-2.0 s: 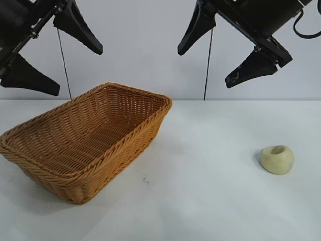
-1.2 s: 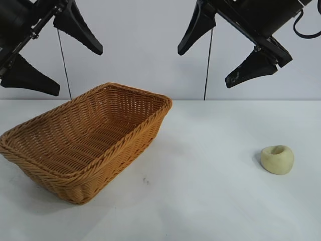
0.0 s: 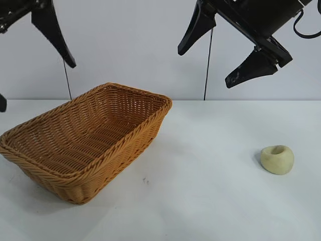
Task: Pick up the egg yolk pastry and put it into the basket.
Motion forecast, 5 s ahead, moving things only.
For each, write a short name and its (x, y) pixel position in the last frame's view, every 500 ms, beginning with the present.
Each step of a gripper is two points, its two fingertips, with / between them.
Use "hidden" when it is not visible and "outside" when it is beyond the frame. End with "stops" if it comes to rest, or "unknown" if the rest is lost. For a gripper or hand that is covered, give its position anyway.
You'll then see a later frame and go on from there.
brown wicker basket: (86, 141) (86, 141) (86, 141) (86, 141) (86, 141) (86, 141) (99, 133) (122, 110) (140, 125) (145, 133) (144, 151)
robot's left gripper: (18, 102)/(65, 73) (1, 138)/(46, 110) (6, 158)/(47, 127) (14, 175)/(50, 140) (30, 193)/(62, 161) (40, 189)/(60, 169) (43, 178)/(49, 173) (57, 124)/(62, 120) (71, 122)/(77, 121) (81, 129)/(86, 127) (77, 160)/(82, 158)

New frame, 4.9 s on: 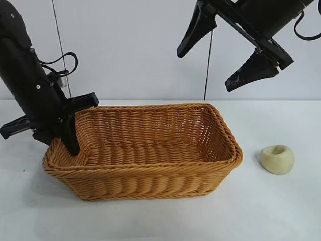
robot's left gripper: (77, 158)/(82, 156) (72, 160)/(90, 153) (63, 138)/(96, 128) (34, 84)/(67, 85) outside/(19, 76) outside outside stops
robot's right gripper: (189, 67)/(220, 88) (189, 67)/(220, 88) (189, 67)/(220, 88) (189, 67)/(220, 88) (189, 67)/(220, 88) (189, 67)/(220, 88) (189, 67)/(220, 88) (190, 68)/(220, 88) (214, 90)/(248, 103) (268, 104)/(307, 110) (276, 114)/(314, 120)

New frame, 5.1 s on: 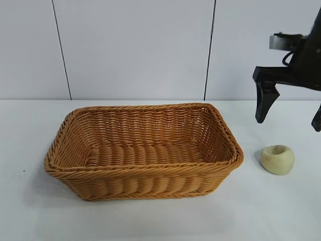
pale yellow egg yolk pastry: (277, 160) (276, 160) (274, 159) (281, 125) (287, 90) (222, 83) (159, 81) (153, 125) (153, 144) (152, 149) (151, 155)
robot's right gripper: (271, 125)/(308, 131) (258, 158)/(292, 163) (270, 160)/(280, 162) (278, 139)/(279, 139) (288, 92)/(289, 92) (213, 82)/(215, 82) (160, 82)/(161, 82) (155, 123)/(156, 123) (150, 140)/(162, 142) (146, 129)/(178, 130) (179, 85)/(211, 81)

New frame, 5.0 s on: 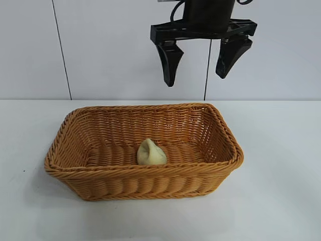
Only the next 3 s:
robot's right gripper: (179, 85)/(211, 81) (262, 74)/(296, 73) (309, 74)/outside outside outside stops

